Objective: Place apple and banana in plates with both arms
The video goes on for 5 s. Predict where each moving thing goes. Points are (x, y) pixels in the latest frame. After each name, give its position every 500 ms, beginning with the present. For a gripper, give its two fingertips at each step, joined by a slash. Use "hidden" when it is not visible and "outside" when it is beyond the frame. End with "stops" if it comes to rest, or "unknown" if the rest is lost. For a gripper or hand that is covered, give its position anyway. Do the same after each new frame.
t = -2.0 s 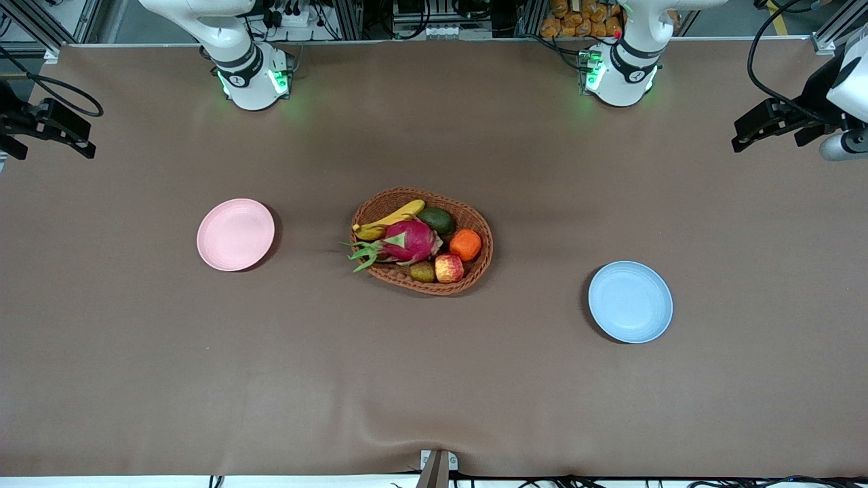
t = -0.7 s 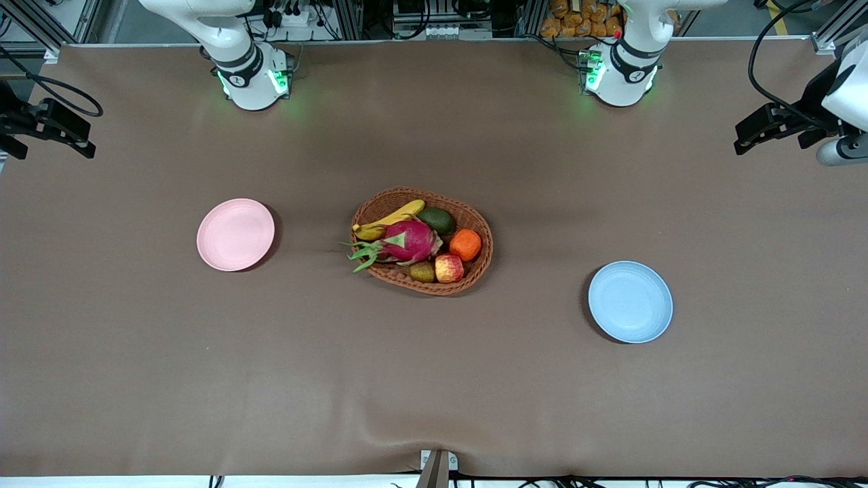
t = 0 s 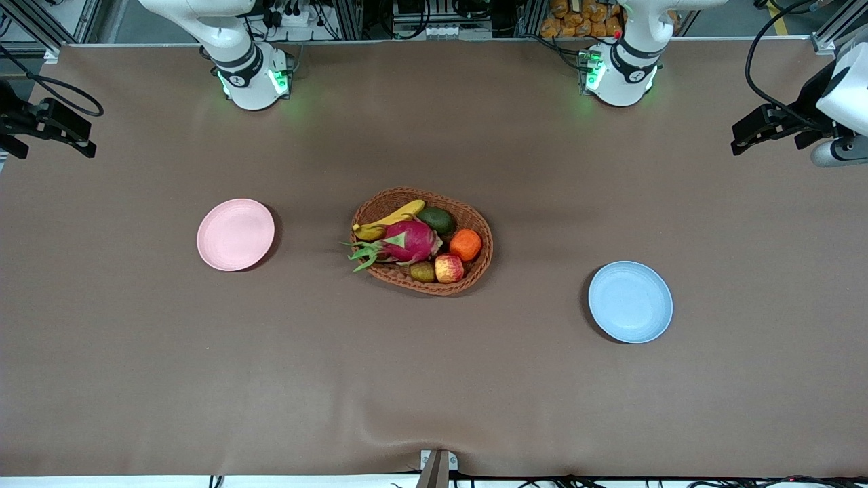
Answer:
robot's left gripper: (736, 151)/(795, 144) (735, 151)/(794, 144) (722, 157)/(779, 151) (680, 190)/(733, 186) (614, 222)/(663, 220) (543, 242)/(588, 239) (487, 260)/(528, 254) (452, 269)/(490, 263) (442, 270)/(478, 265) (437, 266)/(470, 262) (435, 268)/(466, 264)

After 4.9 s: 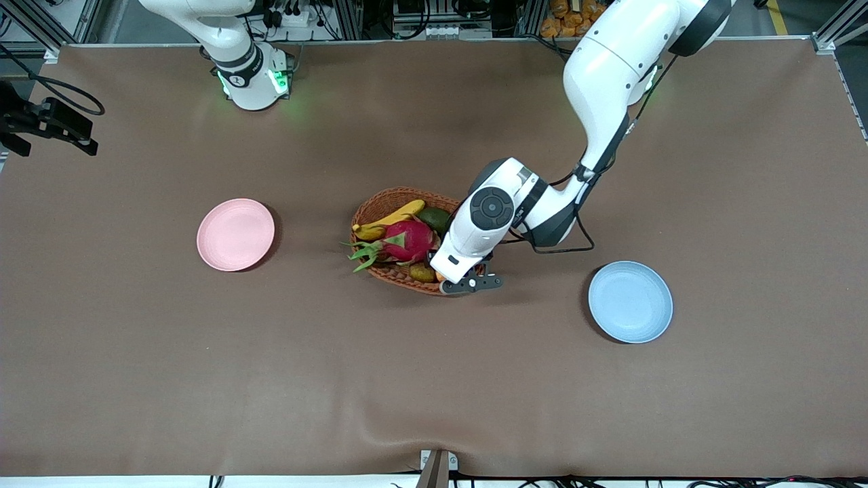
red apple: (449, 268) hidden hidden hidden hidden hidden hidden hidden (632, 309) stops
robot's left gripper: (435, 267)/(467, 264) (434, 267)/(465, 264) (433, 267)/(461, 264) (435, 268)/(459, 265) (434, 269)/(459, 267) (460, 269)/(487, 264) (538, 294)/(565, 285) (602, 304)/(630, 298) (612, 307)/(641, 302) stops
robot's right gripper: (31, 151)/(94, 150) (31, 151)/(94, 150) (32, 150)/(94, 149) (32, 150)/(94, 149) (32, 150)/(94, 149) (32, 149)/(94, 148) (51, 164)/(110, 162) (108, 188)/(161, 181) (180, 213)/(223, 218) (258, 212)/(290, 238) (304, 215)/(325, 239)

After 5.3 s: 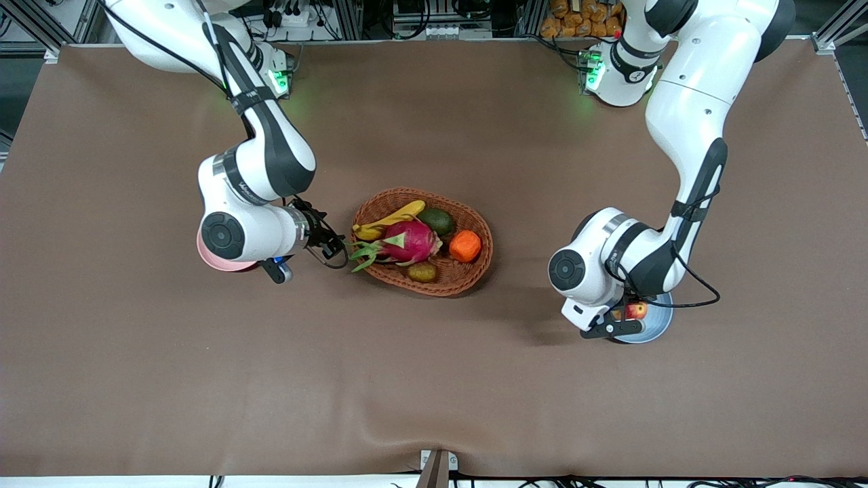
yellow banana: (389, 220) (389, 220) (389, 220) (389, 220) (389, 219) (387, 214) (350, 209) (293, 206) (238, 225) (233, 236) (233, 236)
robot's left gripper: (613, 305)/(646, 300) (612, 311)/(651, 304) (627, 307)/(672, 300) (673, 294)/(724, 287) (695, 251)/(752, 242) (710, 203)/(768, 198) (712, 183)/(769, 179) (733, 166)/(791, 159) (732, 161)/(790, 155) (727, 140)/(787, 135) (728, 141)/(787, 135)
robot's right gripper: (324, 216)/(341, 237) (342, 218)/(356, 237) (351, 221)/(361, 235) (354, 223)/(361, 232) (355, 224)/(360, 232) (355, 225)/(358, 229) (333, 214)/(337, 218) (260, 230)/(265, 232) (199, 255)/(204, 254) (208, 262)/(212, 262) (210, 262)/(215, 261)

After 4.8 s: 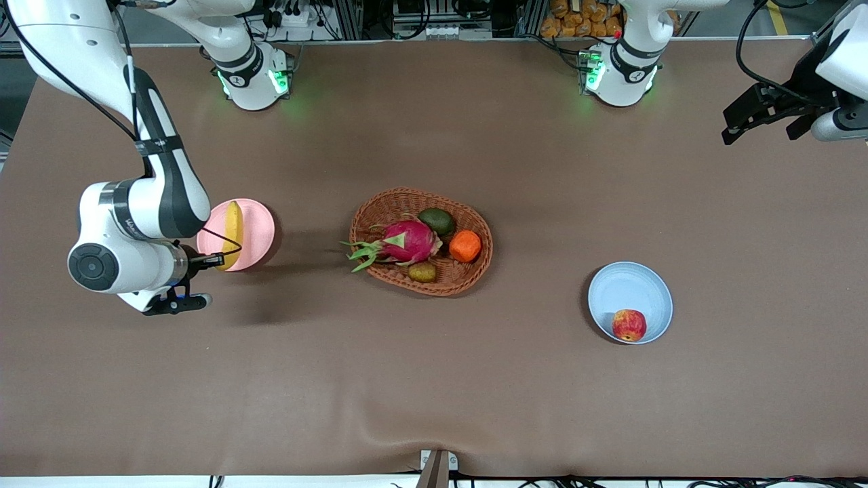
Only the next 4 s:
robot's right gripper: (208, 262)/(213, 261) (212, 262)/(217, 261) (201, 263)/(226, 260) (172, 268)/(214, 264) (115, 272)/(167, 266) (47, 183)/(106, 180) (52, 147)/(109, 149) (44, 157)/(104, 159) (44, 163)/(104, 165)

